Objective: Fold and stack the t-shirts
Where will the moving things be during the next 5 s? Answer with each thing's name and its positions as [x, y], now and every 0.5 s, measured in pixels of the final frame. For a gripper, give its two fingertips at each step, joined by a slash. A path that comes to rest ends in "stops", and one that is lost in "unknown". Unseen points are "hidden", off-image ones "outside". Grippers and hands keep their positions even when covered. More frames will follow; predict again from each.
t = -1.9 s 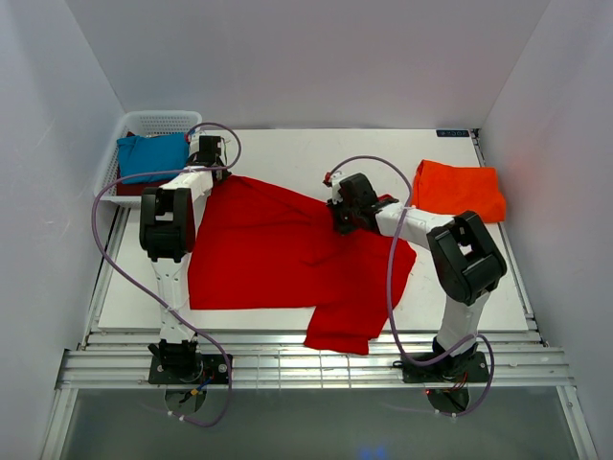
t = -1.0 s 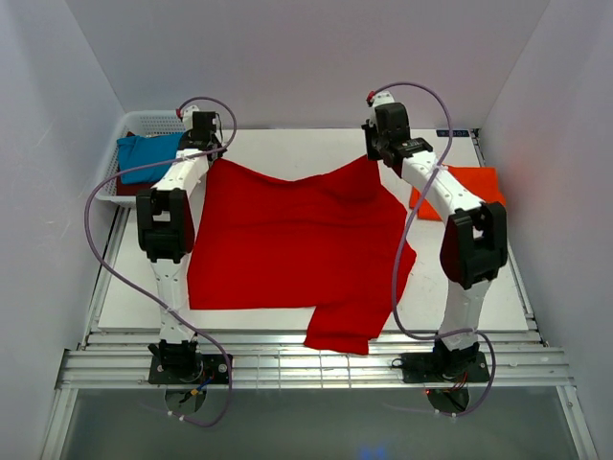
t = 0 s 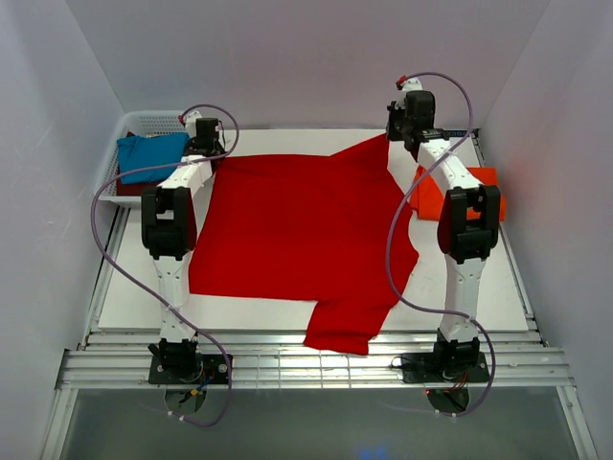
red t-shirt: [307, 238] [306, 248] [306, 256] [306, 259] [306, 260] [306, 260] [306, 260] [306, 255] [308, 246] [309, 237] [309, 237]
robot's left gripper: [214, 154]/[214, 154] [210, 171]/[210, 171] [207, 180]/[207, 180] [207, 196]/[207, 196] [202, 203]/[202, 202] [218, 190]/[218, 190] [204, 191]/[207, 188] [214, 200]/[220, 196] [218, 201]/[218, 200] [220, 190]/[222, 190] [214, 188]/[233, 177]
robot's right gripper: [388, 126]/[389, 126] [381, 165]/[382, 165] [383, 193]/[383, 193] [394, 209]/[395, 209] [385, 230]/[397, 228] [385, 219]/[386, 219] [384, 211]/[385, 211] [384, 213]/[384, 213] [381, 198]/[381, 198] [376, 182]/[380, 181] [361, 173]/[366, 172]

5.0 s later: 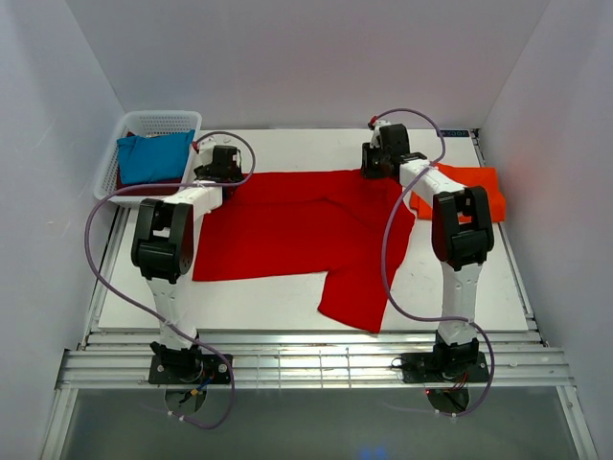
robot's left gripper: [215, 188]/[233, 177] [207, 199]/[226, 187] [206, 200]/[226, 188] [206, 200]/[226, 187] [205, 200]/[225, 187] [205, 201]/[225, 188] [206, 201]/[226, 187] [207, 203]/[228, 190] stops
robot's right gripper: [362, 172]/[367, 171] [358, 181]/[363, 181] [358, 180]/[365, 179] [360, 180]/[364, 180] [360, 185]/[364, 185] [357, 187]/[368, 185] [359, 187]/[370, 185] [362, 186]/[369, 184] [364, 187]/[365, 187] [363, 182]/[363, 182] [341, 229]/[342, 229]

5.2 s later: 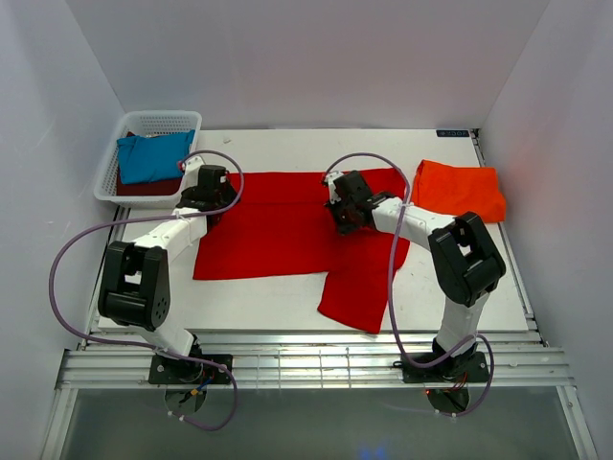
robot's left gripper: [209, 209]/[231, 196] [210, 212]/[232, 199] [212, 216]/[233, 203] [212, 216]/[234, 203] [212, 216]/[234, 203] [212, 216]/[234, 203] [212, 216]/[234, 203] [213, 216]/[235, 204] [199, 242]/[221, 227] [189, 272]/[210, 255] [187, 273]/[205, 256]
robot's right gripper: [337, 229]/[338, 228] [332, 242]/[337, 239] [337, 238]/[345, 234] [330, 240]/[340, 234] [327, 240]/[335, 235] [330, 237]/[332, 236] [325, 235]/[326, 235] [314, 238]/[324, 232] [336, 258]/[349, 252] [354, 305]/[366, 300] [357, 306]/[368, 302]

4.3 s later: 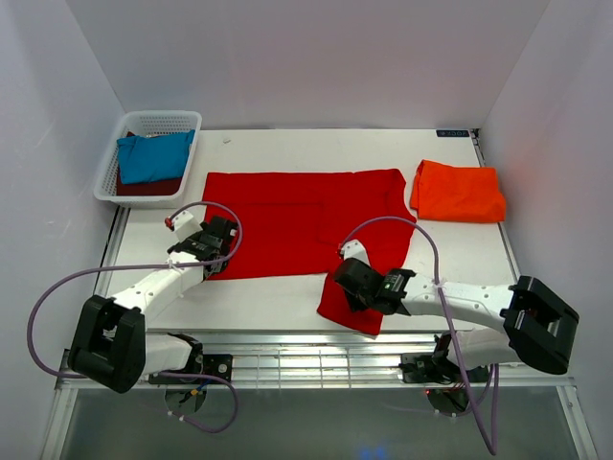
red t-shirt: [309, 238] [309, 238] [309, 238] [309, 238] [309, 238] [309, 238] [309, 237] [309, 237] [310, 229] [309, 218] [308, 212]
robot's left gripper: [189, 267]/[210, 250] [185, 274]/[204, 256] [190, 273]/[206, 258] [193, 271]/[209, 256] [194, 275]/[210, 259] [195, 276]/[205, 265] [197, 281]/[207, 272] [202, 276]/[202, 276] [207, 255]/[207, 255] [210, 229]/[210, 229] [213, 210]/[213, 210]
robot's right gripper: [352, 298]/[363, 293] [354, 305]/[366, 301] [361, 309]/[373, 306] [369, 318]/[381, 315] [369, 318]/[370, 318] [370, 318]/[370, 318] [371, 318]/[372, 318] [373, 317]/[373, 317] [370, 272]/[371, 272] [367, 222]/[368, 222] [369, 196]/[370, 196]

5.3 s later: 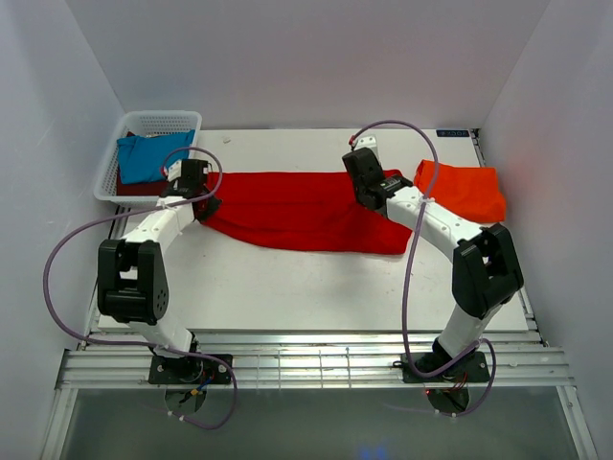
robot's left gripper: [212, 211]/[212, 211] [207, 218]/[207, 218] [204, 221]/[204, 221] [210, 229]/[210, 229] [209, 225]/[209, 225] [209, 226]/[209, 226] [207, 216]/[207, 216] [189, 218]/[207, 199] [315, 199]/[315, 199] [332, 215]/[332, 215] [333, 220]/[333, 220]
robot's right gripper: [371, 190]/[371, 190] [372, 186]/[373, 185] [372, 185]/[373, 185] [377, 176]/[378, 176] [383, 171]/[384, 171] [387, 171]/[388, 171] [386, 185]/[387, 185] [390, 182]/[392, 182] [378, 182]/[385, 181] [352, 185]/[361, 183] [351, 194]/[359, 192]

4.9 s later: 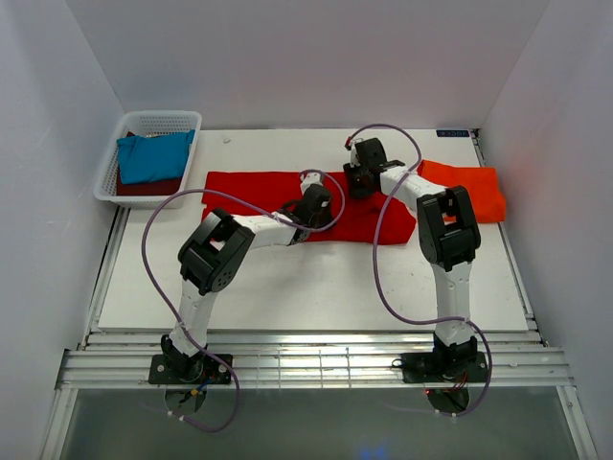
robot's left gripper: [333, 220]/[333, 220] [333, 223]/[333, 223] [336, 226]/[336, 226] [339, 229]/[339, 229] [340, 231]/[340, 231] [340, 232]/[340, 232] [340, 232]/[340, 232] [340, 233]/[340, 233] [336, 236]/[336, 236] stops
robot's right gripper: [351, 194]/[359, 191] [353, 186]/[353, 186] [344, 166]/[350, 164] [357, 200]/[365, 198] [367, 206]/[368, 206] [358, 185]/[359, 185] [347, 176]/[348, 176] [354, 170]/[367, 167] [366, 197]/[378, 195] [368, 206]/[380, 204] [370, 214]/[382, 212]

